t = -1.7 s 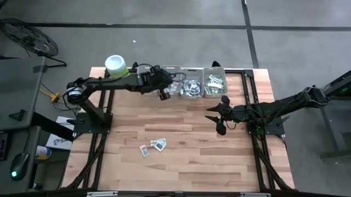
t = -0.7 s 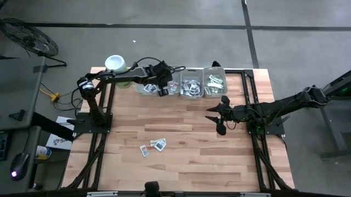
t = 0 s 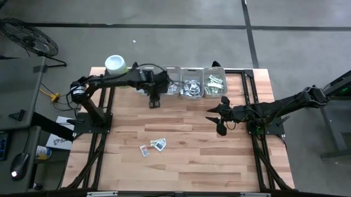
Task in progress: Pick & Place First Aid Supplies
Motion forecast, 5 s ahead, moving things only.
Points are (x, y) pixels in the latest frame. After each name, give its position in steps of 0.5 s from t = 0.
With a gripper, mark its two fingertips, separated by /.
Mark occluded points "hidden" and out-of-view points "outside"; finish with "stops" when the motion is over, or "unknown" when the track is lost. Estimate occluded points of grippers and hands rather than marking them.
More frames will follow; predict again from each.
robot's left gripper: (158, 92)/(158, 97) (144, 116)/(145, 121) (143, 136)/(145, 141) (141, 145)/(144, 149) (141, 145)/(144, 150) (141, 149)/(142, 150) (141, 144)/(141, 144) (153, 125)/(153, 125) (158, 103)/(158, 103) (166, 84)/(166, 84) (167, 78)/(167, 78)
robot's right gripper: (205, 118)/(206, 112) (206, 118)/(207, 113) (206, 120)/(207, 114) (205, 119)/(206, 114) (206, 125)/(206, 119) (206, 128)/(206, 122) (206, 128)/(206, 121) (206, 128)/(207, 121) (206, 125)/(207, 119) (207, 118)/(208, 112) (206, 109)/(208, 103)

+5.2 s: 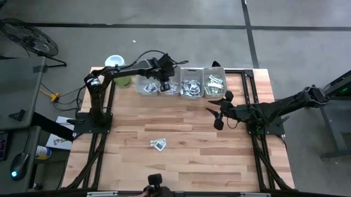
robot's left gripper: (167, 79)/(167, 79) (169, 83)/(169, 83) (166, 79)/(167, 82) (160, 89)/(161, 92) (153, 110)/(153, 113) (148, 128)/(149, 131) (148, 140)/(150, 141) (149, 142)/(151, 143) (147, 143)/(151, 145) (145, 141)/(150, 143) (150, 143)/(155, 144)
robot's right gripper: (205, 108)/(208, 102) (205, 108)/(207, 102) (205, 108)/(207, 103) (205, 111)/(207, 105) (205, 115)/(207, 109) (205, 116)/(206, 110) stops

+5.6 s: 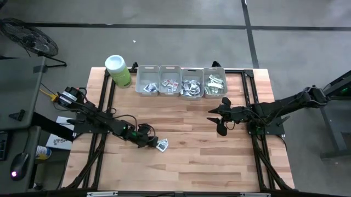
wrapped bandage strip: (160, 142) (160, 142) (163, 139) (174, 126) (181, 115) (182, 114) (182, 114) (183, 114) (183, 113) (183, 112) (197, 102)
robot's left gripper: (153, 145)/(157, 146) (154, 144)/(154, 144) (159, 139)/(159, 139) (169, 126)/(169, 126) (177, 114)/(177, 114) (177, 114)/(177, 114) (176, 113)/(176, 113) (176, 114)/(176, 114) (176, 114)/(176, 114) (176, 113)/(177, 114) (172, 105)/(174, 111)
robot's right gripper: (206, 118)/(208, 113) (206, 118)/(208, 113) (206, 117)/(208, 111) (205, 114)/(207, 108) (201, 112)/(203, 106) (190, 118)/(191, 112) (189, 120)/(190, 114) (187, 120)/(188, 114) (187, 116)/(188, 115) (188, 115)/(188, 115) (195, 103)/(195, 103)

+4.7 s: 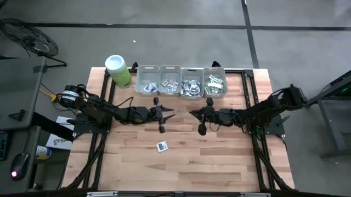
wrapped bandage strip: (183, 111) (206, 95) (212, 89) stops
robot's left gripper: (175, 110)/(176, 114) (172, 105)/(174, 111) (172, 106)/(174, 112) (172, 107)/(174, 113) (167, 110)/(169, 116) (159, 130)/(159, 136) (156, 139)/(154, 145) (161, 139)/(162, 145) (162, 142)/(163, 148) (159, 142)/(161, 148) (159, 145)/(159, 145)
robot's right gripper: (188, 113)/(188, 113) (205, 95)/(205, 95) (216, 84)/(216, 84) (216, 86)/(218, 82) (212, 88)/(216, 81) (207, 102)/(209, 95) (207, 109)/(208, 101) (207, 109)/(208, 102) (206, 111)/(208, 103) (206, 113)/(208, 105) (207, 118)/(207, 111)

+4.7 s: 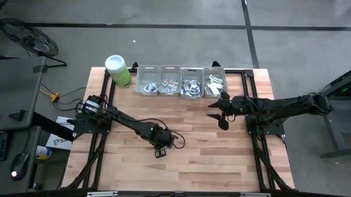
robot's left gripper: (158, 144)/(158, 147) (164, 142)/(164, 142) (179, 122)/(179, 122) (188, 99)/(188, 99) (190, 86)/(190, 86) (191, 81)/(192, 82) (189, 82)/(192, 85) (170, 102)/(171, 105) (147, 107)/(147, 110) (140, 106)/(141, 109) (138, 106)/(139, 109)
robot's right gripper: (206, 114)/(207, 107) (207, 120)/(207, 112) (209, 119)/(210, 112) (209, 120)/(211, 112) (209, 119)/(211, 111) (209, 118)/(210, 111) (208, 119)/(210, 111) (210, 123)/(212, 115) (213, 114)/(214, 106) (218, 112)/(219, 105) (220, 115)/(220, 107)

